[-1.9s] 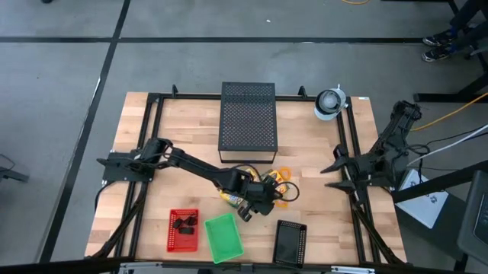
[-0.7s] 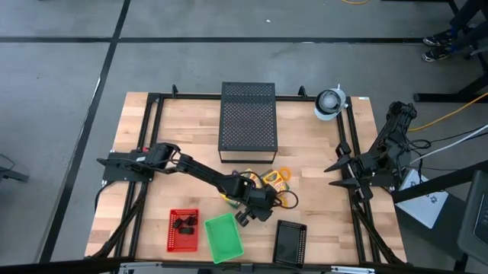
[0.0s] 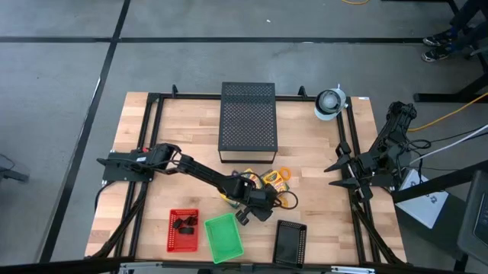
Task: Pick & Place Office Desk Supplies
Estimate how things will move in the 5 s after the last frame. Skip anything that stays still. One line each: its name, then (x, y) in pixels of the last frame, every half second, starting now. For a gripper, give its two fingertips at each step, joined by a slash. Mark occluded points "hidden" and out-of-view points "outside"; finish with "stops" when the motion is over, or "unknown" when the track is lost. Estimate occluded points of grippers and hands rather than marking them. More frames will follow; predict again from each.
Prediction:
black binder clip: hidden hidden hidden (205, 218) (195, 221) hidden hidden hidden (185, 225) stops
robot's left gripper: (265, 210)/(265, 210) (257, 225)/(257, 225) (239, 223)/(239, 223) (208, 221)/(208, 221) (190, 227)/(190, 227) (188, 222)/(187, 226) (191, 218)/(191, 227) (208, 205)/(208, 212) (216, 183)/(215, 189) (223, 184)/(222, 190) (227, 187)/(226, 193)
robot's right gripper: (329, 184)/(325, 172) (330, 186)/(325, 175) (331, 187)/(326, 175) (330, 185)/(325, 173) (330, 185)/(325, 173) (330, 185)/(325, 173) (330, 186)/(325, 174) (311, 171)/(312, 160) (295, 169)/(297, 159) (281, 162)/(286, 154) (280, 165)/(284, 157)

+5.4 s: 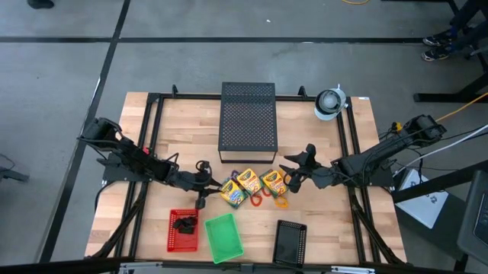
robot's left gripper: (223, 187)/(222, 191) (223, 191)/(223, 191) (226, 178)/(227, 182) (226, 179)/(227, 186) (230, 183)/(231, 189) (234, 186)/(234, 186) (237, 186)/(237, 186) (235, 186)/(235, 186) (224, 174)/(225, 178) (226, 173)/(228, 179) (229, 173)/(231, 179)

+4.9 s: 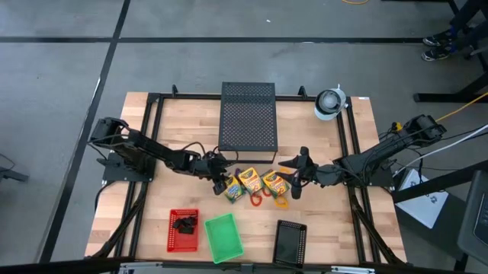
yellow and green crayon box: (233, 190) (230, 191) (231, 192) (232, 193) (232, 194) (238, 196) (242, 196) (245, 193) (246, 191) (246, 189) (245, 184)
robot's left gripper: (227, 172)/(230, 178) (229, 178)/(229, 179) (229, 178)/(230, 183) (227, 179)/(229, 186) (232, 186)/(232, 186) (240, 188)/(240, 188) (243, 190)/(243, 190) (246, 187)/(246, 187) (248, 186)/(248, 186) (248, 184)/(248, 184) (248, 187)/(247, 192)
robot's right gripper: (275, 173)/(278, 164) (275, 173)/(278, 164) (275, 173)/(278, 164) (275, 173)/(278, 164) (273, 173)/(275, 165) (257, 180)/(259, 173) (253, 182)/(254, 174) (252, 183)/(253, 176) (252, 182)/(252, 175) (252, 178)/(252, 177) (252, 176)/(252, 176)

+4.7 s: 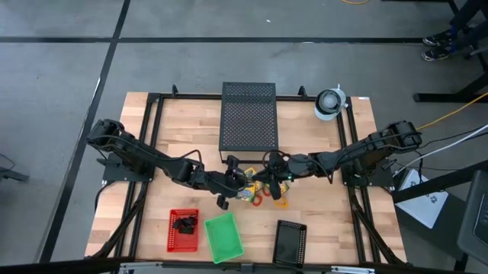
yellow and green crayon box: (245, 188) (245, 182) (243, 190) (242, 198) (244, 200) (247, 202) (247, 200) (246, 199) (245, 199) (244, 200) (241, 202)
robot's left gripper: (248, 183)/(248, 184) (247, 187)/(245, 195) (239, 185)/(238, 193) (235, 184)/(235, 193) (232, 182)/(232, 192) (239, 190)/(236, 200) (239, 197)/(234, 207) (243, 187)/(237, 201) (242, 190)/(237, 202) (241, 193)/(236, 204) (239, 197)/(238, 199)
robot's right gripper: (252, 177)/(252, 177) (252, 176)/(252, 176) (251, 182)/(251, 182) (250, 197)/(250, 197) (252, 198)/(252, 198) (252, 199)/(252, 199) (254, 197)/(254, 197) stops

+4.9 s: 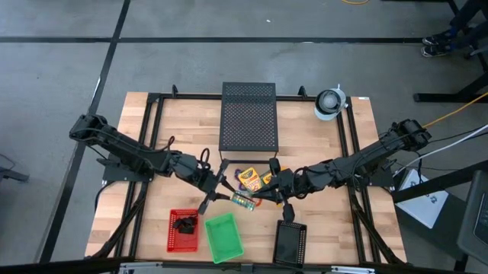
yellow and green crayon box: (243, 202) (230, 203) (215, 214) (201, 227) hidden hidden hidden hidden hidden hidden hidden
robot's left gripper: (240, 196)/(238, 200) (229, 199)/(228, 200) (206, 204)/(205, 205) (198, 218)/(197, 219) (204, 224)/(203, 224) (214, 231)/(213, 231) (211, 235)/(210, 235) (212, 239)/(211, 239) (212, 237)/(211, 237) (211, 235)/(209, 236) (214, 233)/(210, 234)
robot's right gripper: (252, 195)/(252, 195) (254, 203)/(252, 196) (254, 203)/(252, 190) (254, 191)/(255, 179) (255, 200)/(255, 187) stops

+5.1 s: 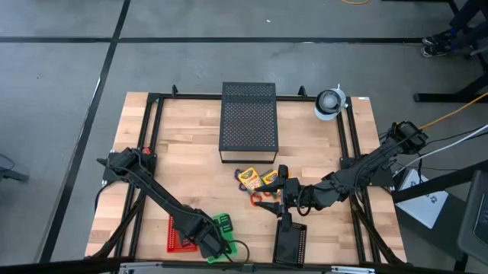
robot's left gripper: (214, 233)/(209, 234) (217, 238)/(211, 240) (236, 207)/(231, 213) (246, 170)/(244, 174) (245, 179)/(241, 186) (245, 173)/(242, 181) (239, 174)/(236, 182) (244, 180)/(241, 187) (239, 179)/(236, 186) (236, 176)/(232, 183) (239, 183)/(235, 190)
robot's right gripper: (254, 203)/(255, 190) (255, 203)/(255, 190) (261, 209)/(262, 196) (263, 214)/(264, 201) stops

